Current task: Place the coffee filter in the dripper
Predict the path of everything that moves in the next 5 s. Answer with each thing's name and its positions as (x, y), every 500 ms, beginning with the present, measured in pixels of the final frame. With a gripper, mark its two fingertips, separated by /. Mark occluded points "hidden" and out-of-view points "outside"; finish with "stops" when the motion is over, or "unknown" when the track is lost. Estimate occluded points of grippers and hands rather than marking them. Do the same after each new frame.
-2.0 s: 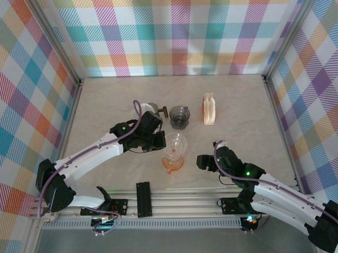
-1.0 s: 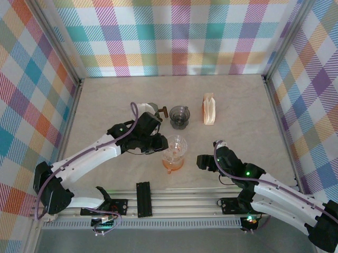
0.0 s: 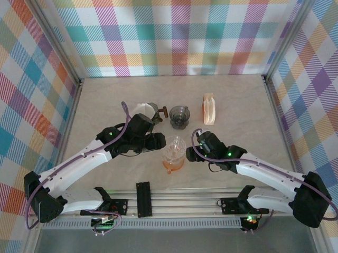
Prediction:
white paper coffee filter: (210, 110) (210, 110) (210, 110) (210, 110) (210, 110) (210, 110) (210, 110) (210, 110) (209, 110) (209, 111) (198, 124)
robot's left gripper: (149, 145)/(163, 142) (148, 146)/(163, 143) (146, 146)/(163, 143) (142, 146)/(160, 143) (139, 147)/(158, 145) (137, 147)/(156, 145) stops
robot's right gripper: (189, 152)/(202, 149) (188, 153)/(202, 150) (197, 148)/(213, 146) (208, 119)/(219, 120) (206, 106)/(213, 107) (201, 99)/(206, 100) (202, 103)/(206, 104) (204, 103)/(208, 103) (206, 103)/(206, 103) (205, 103)/(205, 103) (203, 111)/(203, 111)

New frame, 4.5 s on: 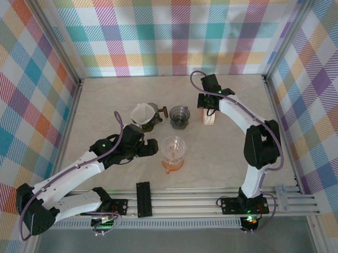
white paper coffee filter: (209, 111) (198, 124) (187, 138) (180, 147) (177, 144) (173, 146) stops
robot's left gripper: (135, 148)/(154, 146) (135, 148)/(154, 145) (134, 149)/(152, 146) (134, 149)/(152, 146) (135, 150)/(153, 146) (135, 150)/(153, 146) (137, 148)/(155, 144) (153, 142)/(162, 140) (154, 144)/(161, 143) stops
robot's right gripper: (205, 103)/(205, 103) (203, 111)/(203, 111) (193, 132)/(193, 132) (179, 141)/(179, 141) (170, 143)/(171, 143) (165, 150)/(171, 146) (169, 146)/(181, 138) (181, 145)/(195, 140) (182, 148)/(195, 143) (173, 143)/(188, 137) (172, 147)/(188, 142)

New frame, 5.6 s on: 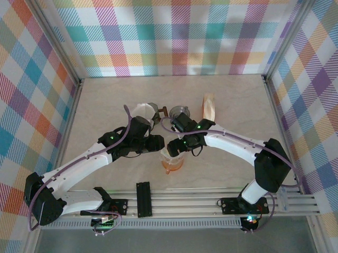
clear glass dripper: (173, 149) (171, 150) (172, 149) (172, 149) (172, 149) (172, 149) (171, 148) (167, 146) (155, 141) (142, 140) (136, 139)
orange glass carafe: (173, 162) (171, 162) (171, 162) (171, 162) (171, 162) (171, 162) (171, 162) (167, 160) (156, 155) (145, 154) (140, 153)
white paper coffee filter: (172, 148) (171, 148) (171, 147) (171, 147) (171, 146) (172, 146) (171, 146) (167, 144) (155, 138) (142, 136) (136, 136)
robot's left gripper: (154, 145)/(162, 143) (153, 146)/(161, 145) (154, 146)/(161, 145) (154, 146)/(161, 145) (154, 146)/(161, 145) (153, 146)/(162, 145) (141, 142)/(156, 139) (128, 145)/(144, 141) (120, 146)/(137, 141) stops
robot's right gripper: (172, 152)/(187, 145) (171, 151)/(186, 144) (171, 150)/(187, 144) (172, 150)/(187, 144) (183, 141)/(199, 136) (192, 162)/(201, 161) (184, 167)/(190, 167) (178, 164)/(182, 164) (166, 156)/(170, 156) (154, 155)/(157, 155) (149, 156)/(155, 155)

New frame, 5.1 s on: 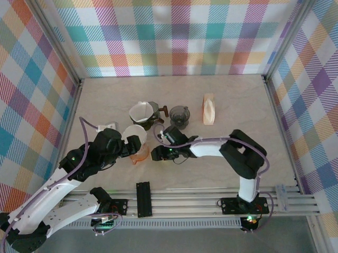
grey glass carafe with wooden handle: (155, 112) (155, 112) (155, 112) (155, 112) (155, 112) (156, 112) (157, 110) (163, 103) (169, 94) (186, 116) (185, 150)
robot's right gripper: (152, 157)/(159, 156) (173, 138)/(185, 137) (159, 107)/(172, 104) (152, 103)/(163, 99) (155, 107)/(164, 103) (159, 104)/(163, 102) (162, 102)/(163, 102) (166, 98)/(167, 98) (174, 86)/(174, 86) (193, 106)/(194, 106) (189, 145)/(189, 144)

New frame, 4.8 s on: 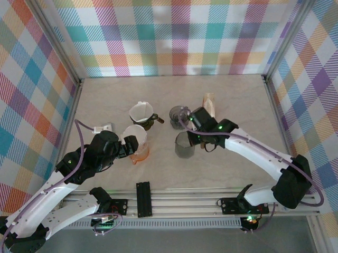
grey glass carafe with wooden handle: (187, 145) (182, 157) stops
grey glass dripper: (180, 117) (180, 117) (180, 117) (180, 117) (180, 117) (183, 115) (183, 125) (180, 143) (180, 146) stops
robot's right gripper: (192, 135)/(193, 135) (186, 146)/(187, 146) (183, 144)/(191, 141) (187, 117)/(197, 119) (186, 116)/(190, 117) (191, 117)/(191, 117) (194, 120)/(194, 120) (188, 143)/(189, 143) (189, 143)/(190, 142) (186, 141)/(199, 140) (205, 115)/(214, 116)

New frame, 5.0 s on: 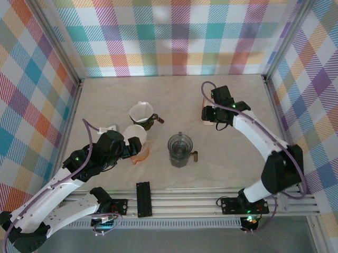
white paper coffee filter: (209, 110) (209, 110) (209, 110) (209, 110) (209, 110) (210, 118) (191, 144) (185, 143) (179, 142) stops
robot's left gripper: (117, 147)/(136, 142) (118, 147)/(137, 141) (118, 147)/(138, 142) (118, 147)/(138, 142) (118, 147)/(138, 142) (117, 145)/(137, 140) (118, 145)/(137, 140) (127, 144)/(145, 141) (146, 141)/(162, 139) (156, 143)/(168, 142) (161, 143)/(171, 143)
robot's right gripper: (205, 115)/(214, 116) (207, 105)/(214, 105) (209, 101)/(214, 100) (211, 103)/(214, 102) (213, 103)/(214, 103) (215, 111)/(215, 111) (197, 134)/(197, 134) (188, 132)/(189, 132) (183, 134)/(186, 132) (184, 137)/(194, 132) (187, 139)/(188, 138)

